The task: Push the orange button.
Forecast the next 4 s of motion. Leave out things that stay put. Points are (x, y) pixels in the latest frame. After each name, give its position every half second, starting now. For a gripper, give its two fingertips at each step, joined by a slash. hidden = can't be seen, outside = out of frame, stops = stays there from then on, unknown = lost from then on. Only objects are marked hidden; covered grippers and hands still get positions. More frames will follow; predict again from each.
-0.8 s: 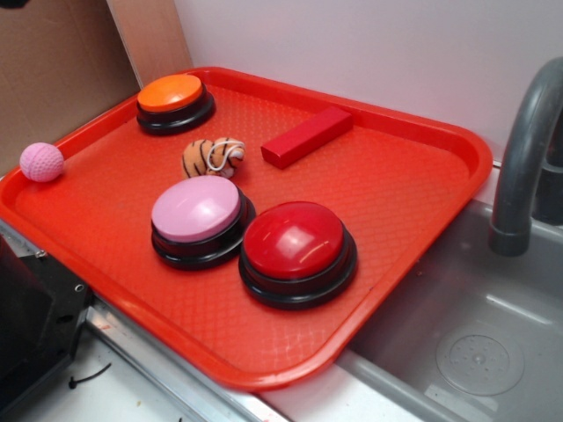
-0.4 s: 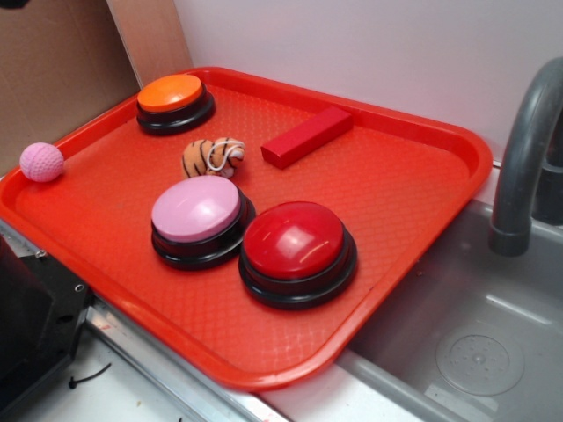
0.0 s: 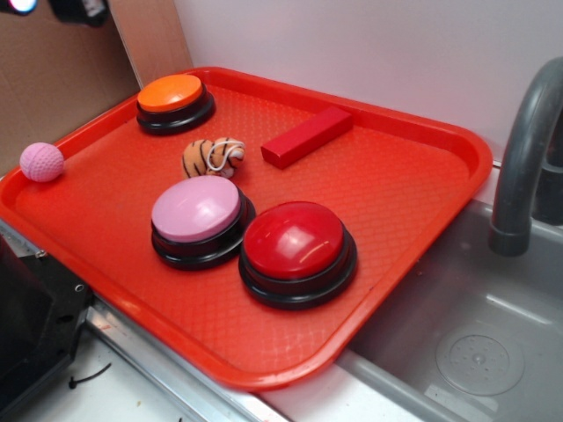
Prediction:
robot's right gripper: (40, 14)/(98, 23) (97, 65)/(153, 67) (113, 89)/(171, 86) (133, 93)/(188, 90) (135, 96)/(189, 93) (117, 81)/(172, 80) (110, 71)/(166, 70) (99, 62)/(157, 60) (99, 62)/(158, 62)

